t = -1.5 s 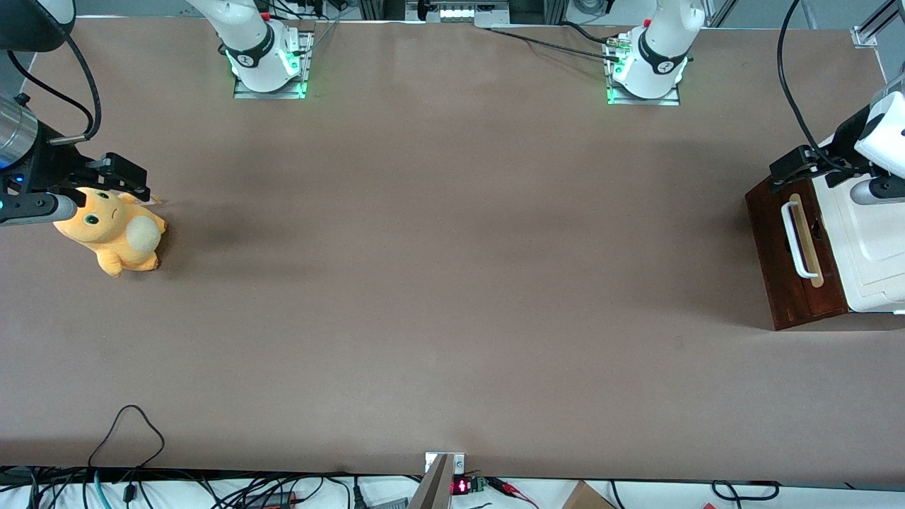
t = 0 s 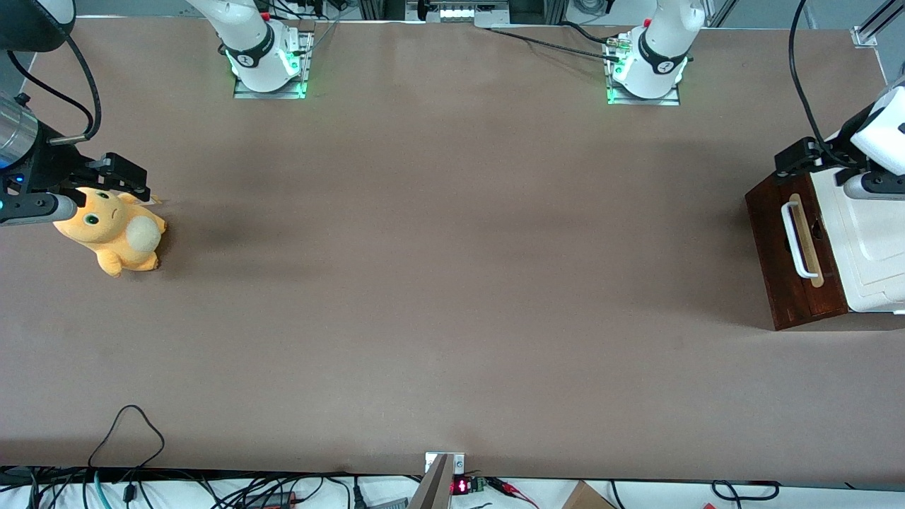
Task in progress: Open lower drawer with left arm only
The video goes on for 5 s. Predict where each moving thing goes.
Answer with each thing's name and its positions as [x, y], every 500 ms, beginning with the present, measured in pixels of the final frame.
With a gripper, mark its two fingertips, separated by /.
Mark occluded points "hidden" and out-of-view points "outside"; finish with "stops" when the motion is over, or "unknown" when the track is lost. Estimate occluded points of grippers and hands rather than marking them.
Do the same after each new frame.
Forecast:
gripper: [776, 180]/[834, 182] [780, 194]/[847, 183] [762, 208]/[809, 192] [756, 221]/[791, 208] [773, 231]/[804, 221] [788, 228]/[814, 220] [795, 231]/[812, 225] [796, 237]/[812, 232] stops

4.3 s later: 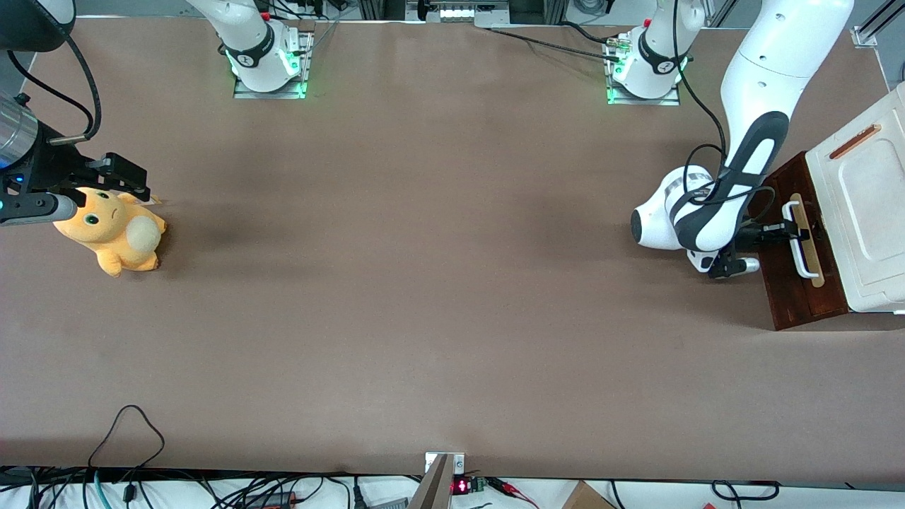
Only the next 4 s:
wooden drawer with white handle: [855, 240] [850, 240] [833, 241] [797, 242] stops
gripper: [802, 238]/[810, 235] [803, 238]/[809, 236] [782, 240]/[788, 238] [745, 242]/[751, 240] [726, 248]/[751, 240] [710, 237]/[759, 223] [721, 204]/[777, 194] [743, 178]/[797, 174] [750, 175]/[805, 174]

